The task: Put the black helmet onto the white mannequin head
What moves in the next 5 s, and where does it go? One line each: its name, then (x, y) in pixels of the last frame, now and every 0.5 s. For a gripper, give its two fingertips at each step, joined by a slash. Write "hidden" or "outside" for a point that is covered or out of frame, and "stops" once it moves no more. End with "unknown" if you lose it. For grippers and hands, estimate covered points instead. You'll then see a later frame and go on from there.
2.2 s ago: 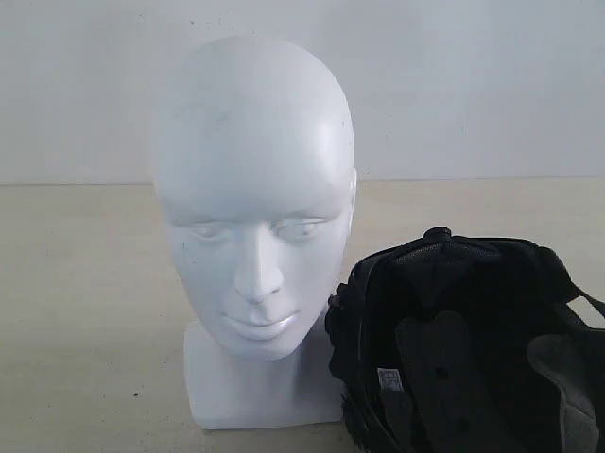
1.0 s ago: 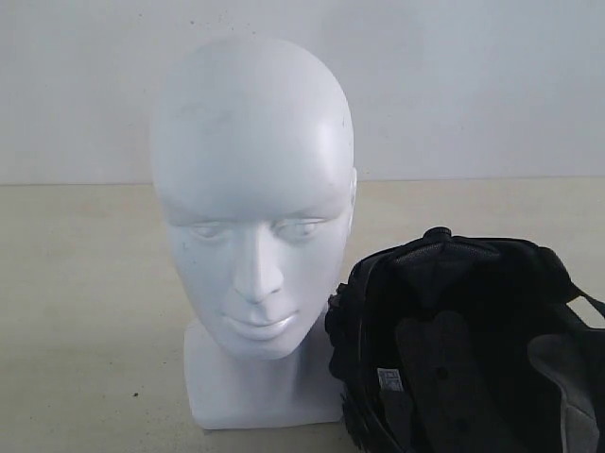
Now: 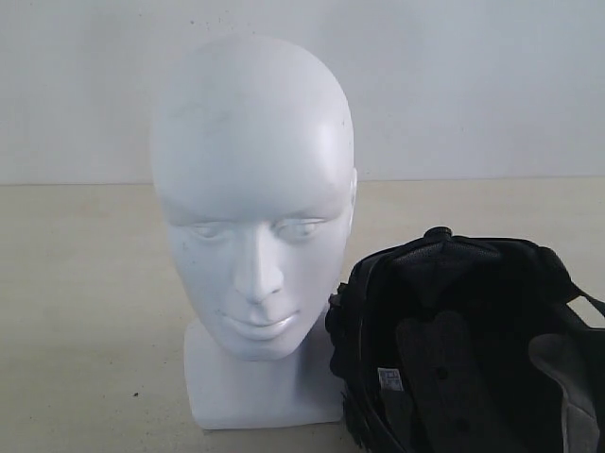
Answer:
black helmet with tinted visor: (477, 363) (477, 363) (477, 363) (477, 363) (477, 363) (476, 363) (472, 361) (499, 359) (542, 341) (544, 229) (562, 77)
robot's right gripper: (301, 76)/(302, 76) (526, 413)/(562, 380) (393, 440)/(436, 405) (326, 436)/(401, 384) outside/(390, 415) outside/(388, 411) (321, 449)/(374, 420) (364, 439)/(406, 418) (441, 314)/(483, 315) (489, 80)/(520, 109) outside

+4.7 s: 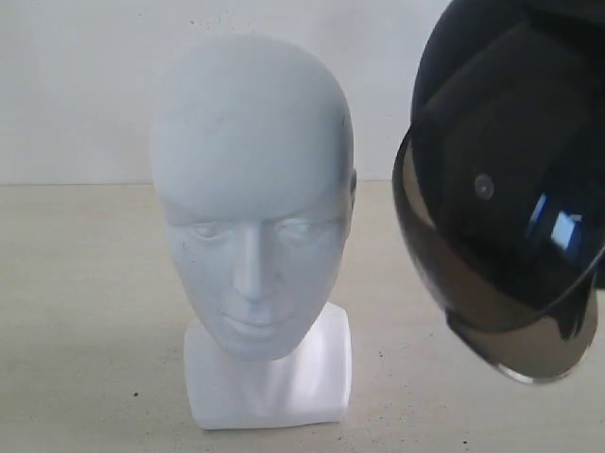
black helmet with tinted visor: (539, 165) (577, 19) hidden hidden hidden hidden hidden (196, 1) hidden hidden hidden

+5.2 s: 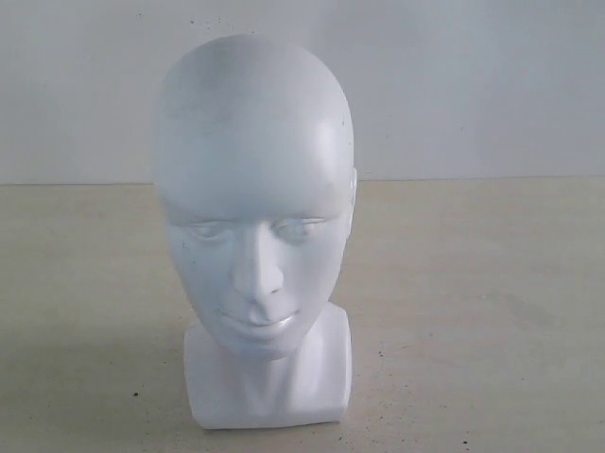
black helmet with tinted visor: hidden (95, 5) (102, 6) (115, 8) (125, 11) (138, 22) (147, 27) (155, 35) (167, 47) (174, 52) (177, 49)

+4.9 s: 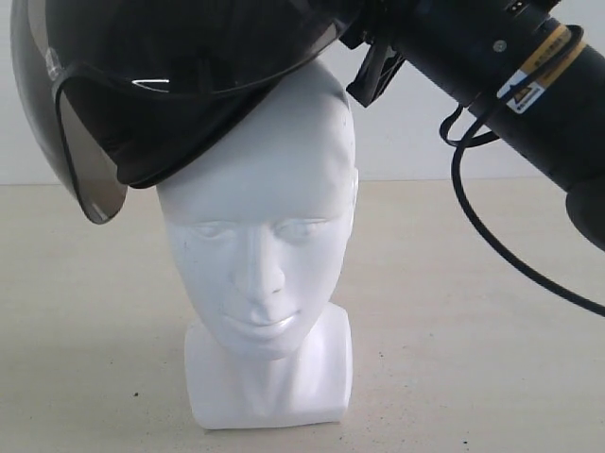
black helmet with tinted visor: (177, 50) (180, 47) (181, 45) (181, 45) (184, 44) (184, 46) (184, 47) (184, 47) (185, 46) (187, 45) (189, 43)
robot's left gripper: outside outside outside outside outside outside outside outside outside (113, 57)/(115, 54) (152, 35)/(153, 33)

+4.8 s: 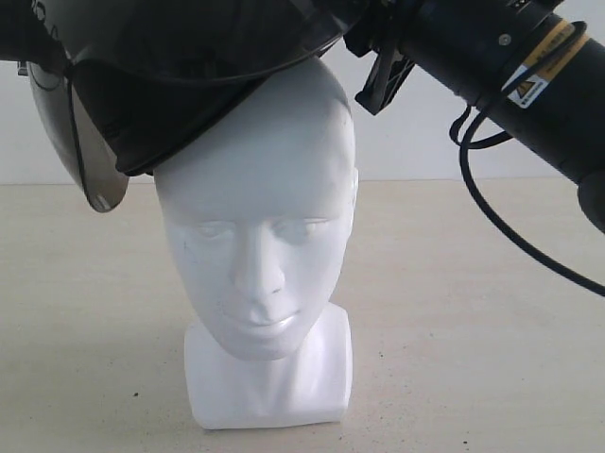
black helmet with tinted visor: (188, 43) (190, 43) (192, 42) (193, 43) (200, 49) (205, 54) (209, 57) (211, 59) (216, 64) (228, 93) (236, 117)
robot's left gripper: (151, 36)/(152, 34) (152, 33)/(153, 30) (167, 31)/(167, 29) (166, 30)/(167, 28) (170, 25)/(171, 22) (179, 21)/(180, 19) (180, 21)/(181, 19) (180, 21)/(181, 19) (181, 21)/(182, 19) (196, 16)/(196, 13) (198, 3)/(199, 0)
robot's right gripper: outside outside outside outside outside/(352, 1) outside/(350, 25) outside/(360, 40) outside/(361, 48) outside/(362, 51) (388, 68)/(430, 127) (402, 77)/(448, 131)

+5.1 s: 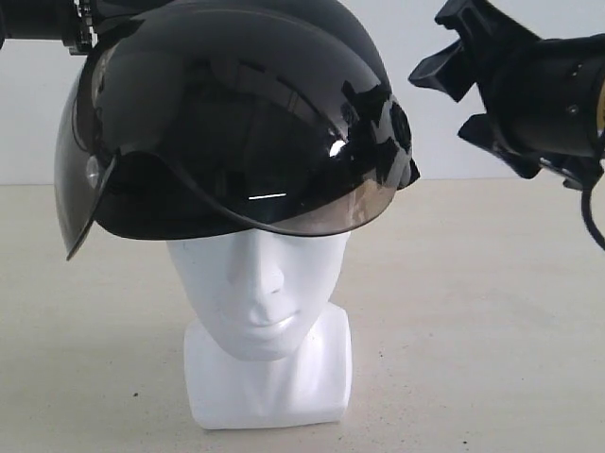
black helmet with tinted visor: (235, 117) (234, 117) (234, 117) (234, 117) (235, 118) (236, 121) (236, 125) (238, 140) (241, 150) (245, 161) (247, 167)
robot's left gripper: (198, 3)/(199, 0) outside outside outside outside (105, 32)/(105, 29) (124, 31)/(124, 29) (135, 43)/(135, 41) (139, 57)/(139, 55) (159, 125)/(159, 123) (151, 169)/(152, 168)
robot's right gripper: (419, 65)/(467, 119) outside/(586, 52) (602, 180)/outside outside (353, 24)/(354, 24) outside (293, 33)/(293, 34) (284, 75)/(284, 75) (301, 96)/(301, 97) (309, 126)/(309, 126) (308, 136)/(308, 136)

